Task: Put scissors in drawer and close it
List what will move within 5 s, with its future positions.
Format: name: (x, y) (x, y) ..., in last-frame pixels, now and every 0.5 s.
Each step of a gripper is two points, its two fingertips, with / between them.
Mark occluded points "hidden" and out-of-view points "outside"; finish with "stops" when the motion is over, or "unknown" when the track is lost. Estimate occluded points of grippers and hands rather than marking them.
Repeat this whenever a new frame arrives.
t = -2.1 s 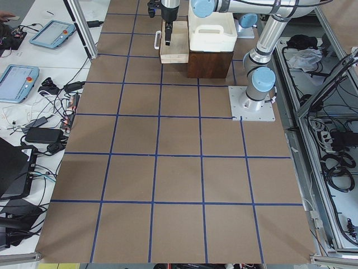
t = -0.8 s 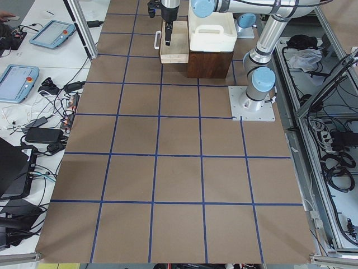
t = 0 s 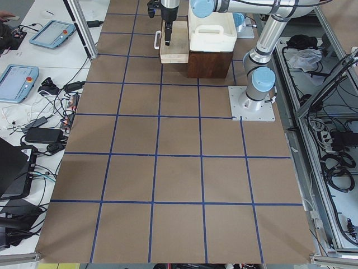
robot's right gripper: outside outside (172, 3)/(161, 1) (172, 7)/(162, 5) (172, 8)/(163, 6) (172, 8)/(164, 7) (171, 8)/(166, 8) (171, 8)/(167, 7) outside outside outside

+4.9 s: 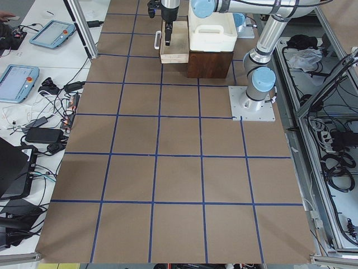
orange-handled scissors: hidden hidden hidden (167, 37) (169, 39) (170, 42) (170, 43) stops
robot's left gripper: (167, 46)/(168, 34) (167, 46)/(168, 34) (167, 46)/(168, 34) (168, 46)/(168, 34) (167, 46)/(168, 34) (167, 46)/(168, 34) (168, 47)/(168, 35) (168, 47)/(168, 35) (166, 49)/(167, 37) (160, 46)/(160, 35) (152, 44)/(153, 33)
robot's right gripper: outside outside (167, 20)/(162, 19) (170, 37)/(166, 37) (172, 39)/(168, 39) (173, 39)/(168, 39) (175, 36)/(163, 35) (171, 19)/(158, 15) outside outside outside

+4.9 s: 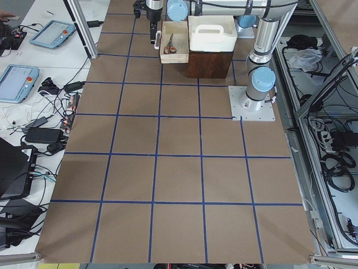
robot's left gripper: (153, 44)/(154, 33) (148, 44)/(149, 34) (147, 47)/(148, 38) (149, 51)/(149, 42) (149, 55)/(149, 45) (151, 55)/(151, 46) (153, 55)/(152, 46) (156, 53)/(154, 44) stops

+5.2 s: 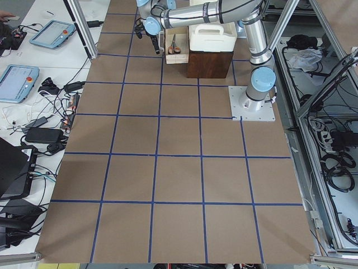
orange-handled scissors: (174, 46) (174, 46) (176, 46) (178, 46) (180, 46) (184, 46) (187, 46) hidden hidden hidden hidden
wooden drawer with white handle: (178, 42) (178, 42) (181, 42) (183, 42) (185, 42) (189, 42) (192, 42) (195, 42) (197, 42) stops
robot's left gripper: (158, 54)/(155, 45) (161, 53)/(158, 45) (164, 52)/(161, 44) (166, 53)/(163, 45) (168, 52)/(165, 44) (171, 49)/(168, 42) (174, 48)/(171, 41) (177, 48)/(175, 42) (180, 48)/(178, 41) stops

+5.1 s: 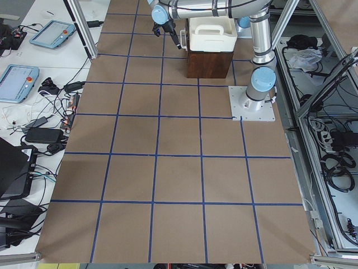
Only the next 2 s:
robot's left gripper: (181, 49)/(178, 42) (168, 47)/(166, 38) (154, 43)/(154, 34) (148, 45)/(150, 34) (155, 45)/(158, 33)

